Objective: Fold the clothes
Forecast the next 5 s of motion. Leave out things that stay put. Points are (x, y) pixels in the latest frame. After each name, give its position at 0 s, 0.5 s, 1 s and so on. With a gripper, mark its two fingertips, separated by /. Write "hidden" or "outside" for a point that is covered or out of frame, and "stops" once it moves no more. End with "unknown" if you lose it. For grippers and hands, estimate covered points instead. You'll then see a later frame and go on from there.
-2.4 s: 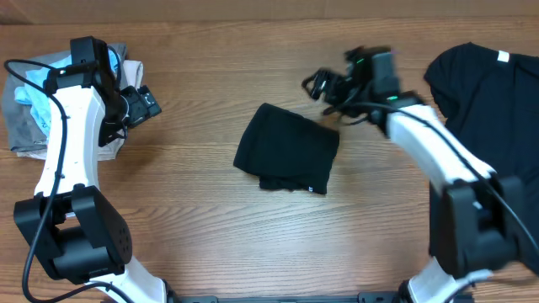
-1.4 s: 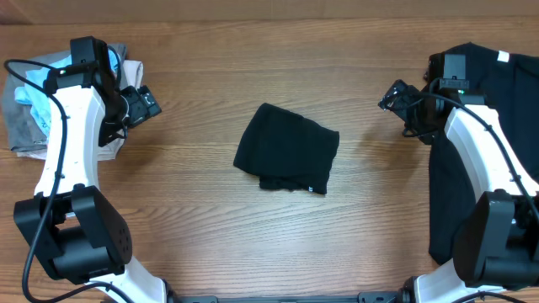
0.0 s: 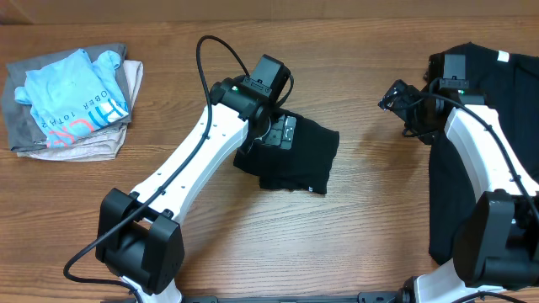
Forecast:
folded black garment: (288, 149) (288, 149) (288, 150) (288, 150) (287, 150) (283, 149) (283, 149) (283, 149) (282, 151) (277, 141) (251, 113)
robot's left gripper: (241, 131)/(282, 136) (237, 152)/(275, 158) (238, 158)/(275, 163) (238, 157)/(275, 163) (233, 153)/(270, 159) (224, 148)/(261, 153) (229, 151)/(263, 155) (236, 155)/(262, 157) (253, 159)/(254, 160) (251, 135)/(252, 136) (237, 110)/(239, 110)

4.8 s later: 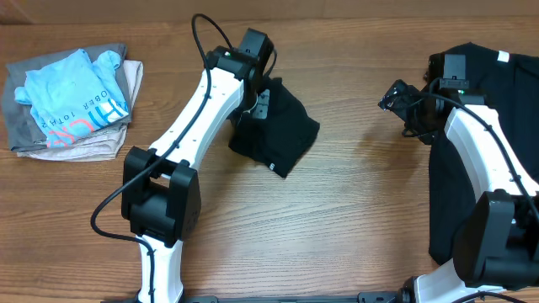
folded black garment: (273, 126) (227, 98) (181, 65) (115, 39) (65, 29) (58, 36) (66, 57) (71, 71) (68, 77) (66, 82) (65, 82)
robot's left gripper: (246, 114)/(248, 114) (213, 95)/(215, 95) (168, 50)/(169, 49) (85, 21)/(87, 20) (17, 13)/(18, 11) (27, 15)/(28, 13) (58, 58)/(59, 57) (53, 99)/(60, 85) (48, 94)/(50, 89) (91, 100)/(91, 99) (102, 110)/(102, 110)

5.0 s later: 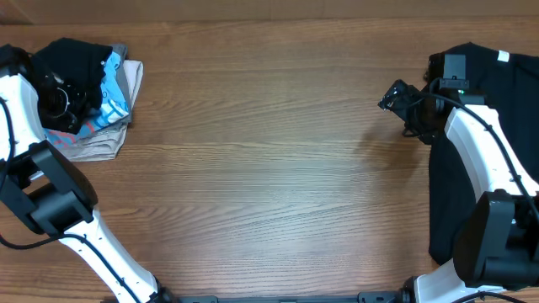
robot's left gripper: (102, 110)/(102, 110) (97, 74)/(97, 74) (75, 88)/(75, 88) (80, 108)/(81, 108) (33, 83)/(33, 83) (32, 114)/(32, 113) (15, 106)/(15, 106) (80, 64)/(116, 34) (102, 60)/(141, 33) stops

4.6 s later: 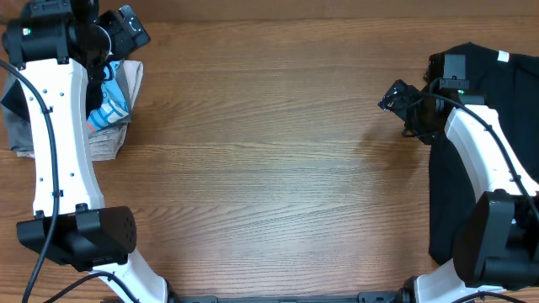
robot's right gripper: (383, 105)/(414, 128) (383, 105)/(414, 128) (380, 88)/(415, 110) (424, 82)/(464, 102) (463, 190)/(505, 184) (455, 253)/(495, 243) (432, 215)/(471, 215) (424, 166)/(460, 163) (401, 162)/(435, 161) (387, 167)/(431, 165) (382, 172)/(426, 170)

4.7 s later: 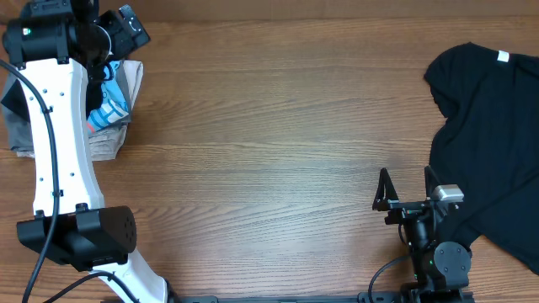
robot's left gripper: (102, 60)/(141, 33) (102, 60)/(141, 33) (102, 60)/(141, 33) (102, 60)/(141, 33) (90, 55)/(132, 26) (2, 91)/(65, 58) (10, 137)/(73, 106) (44, 214)/(106, 185) (95, 231)/(147, 207) (140, 228)/(170, 198) (151, 194)/(177, 174)

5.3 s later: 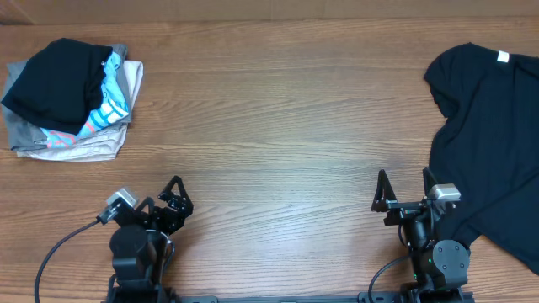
robot's left gripper: (150, 198)/(175, 177) (142, 187)/(178, 174) (141, 182)/(185, 178) (143, 178)/(189, 178) stops

